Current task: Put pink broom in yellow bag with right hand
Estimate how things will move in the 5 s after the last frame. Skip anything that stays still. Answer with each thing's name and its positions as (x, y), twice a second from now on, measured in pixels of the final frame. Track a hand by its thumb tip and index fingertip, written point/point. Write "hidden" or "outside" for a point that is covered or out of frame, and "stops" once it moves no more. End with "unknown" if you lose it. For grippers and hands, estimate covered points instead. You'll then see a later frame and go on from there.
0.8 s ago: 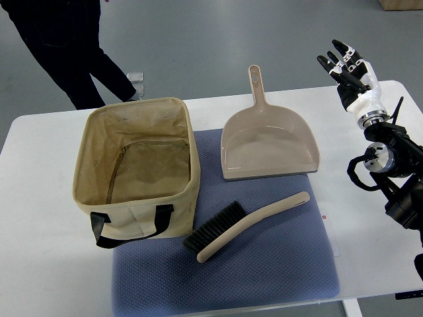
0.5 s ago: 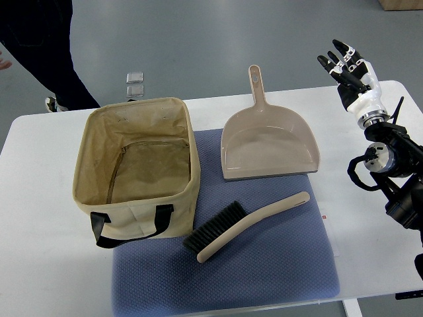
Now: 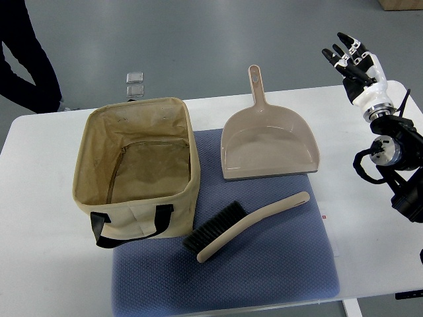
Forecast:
white and black robot hand: (337, 67)/(323, 51) (354, 36)/(338, 21) (337, 89)/(316, 73) (319, 142)/(294, 125) (301, 195)/(272, 177) (298, 202)/(270, 185) (294, 208)/(268, 193) (291, 215)/(266, 201) (286, 210)/(265, 199) (281, 208)/(264, 201) (282, 196)/(268, 189)

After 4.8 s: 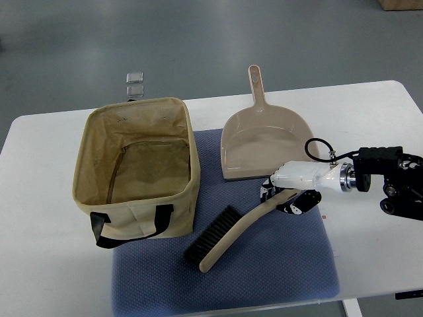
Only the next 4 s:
pink hand broom with black bristles: (236, 230) (249, 200) (263, 170) (276, 145) (286, 75) (217, 50) (196, 84) (176, 117) (155, 151)
white and black robot hand: (278, 208)/(263, 201) (289, 178)/(275, 171) (301, 148)/(287, 141) (313, 122)/(299, 116) (332, 48)/(315, 40) (268, 14)/(251, 7) (248, 34)/(232, 20) (229, 54)/(212, 32) (209, 75)/(193, 44)

